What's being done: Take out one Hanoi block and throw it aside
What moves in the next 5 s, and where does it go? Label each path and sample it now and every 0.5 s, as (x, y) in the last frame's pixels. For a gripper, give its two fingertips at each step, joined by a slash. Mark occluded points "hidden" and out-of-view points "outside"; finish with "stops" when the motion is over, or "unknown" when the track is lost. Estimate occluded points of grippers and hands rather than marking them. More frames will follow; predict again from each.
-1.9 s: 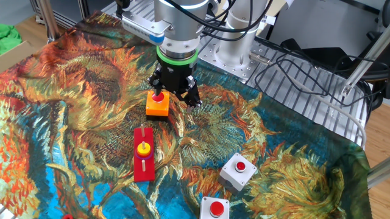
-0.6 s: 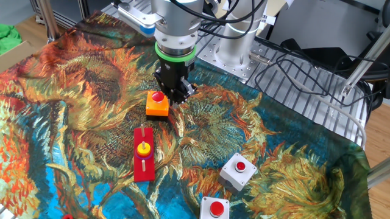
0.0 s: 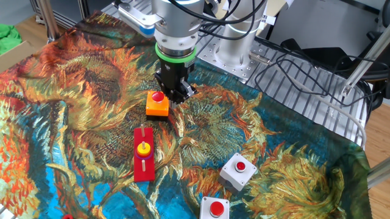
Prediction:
gripper: (173, 106)/(173, 106) (173, 108)/(173, 108) (174, 110)/(174, 110) (171, 114)/(171, 114) (163, 125)/(159, 121) (155, 134)/(150, 130) (149, 141)/(144, 136) (150, 146)/(142, 137) (149, 148)/(141, 139) (149, 149)/(140, 141) (148, 151)/(140, 142)

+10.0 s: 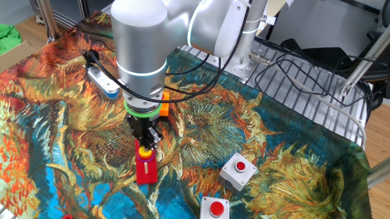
gripper: (147, 150)/(143, 146) (147, 151)/(143, 146) (152, 155)/(138, 139) (153, 155)/(138, 137) (153, 155)/(138, 137) (154, 154)/(138, 136) (154, 158)/(138, 140) (153, 161)/(138, 143) (151, 161)/(137, 144) (147, 158)/(139, 148) (147, 157)/(140, 148)

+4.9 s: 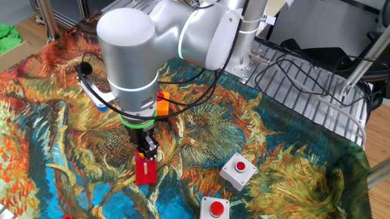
yellow Hanoi disc: (144, 151) (144, 151) (144, 151) (144, 151) (144, 151) (145, 150) (149, 146) (155, 142) (164, 135) (170, 128) (171, 126)
gripper: (147, 157)/(140, 148) (149, 159)/(138, 146) (148, 158)/(139, 147) (147, 156)/(140, 147) (147, 155)/(140, 148) (147, 153)/(140, 145) (151, 148)/(144, 140) (159, 146)/(152, 138) (168, 143)/(159, 136) (175, 132)/(165, 126) (176, 127)/(166, 122)

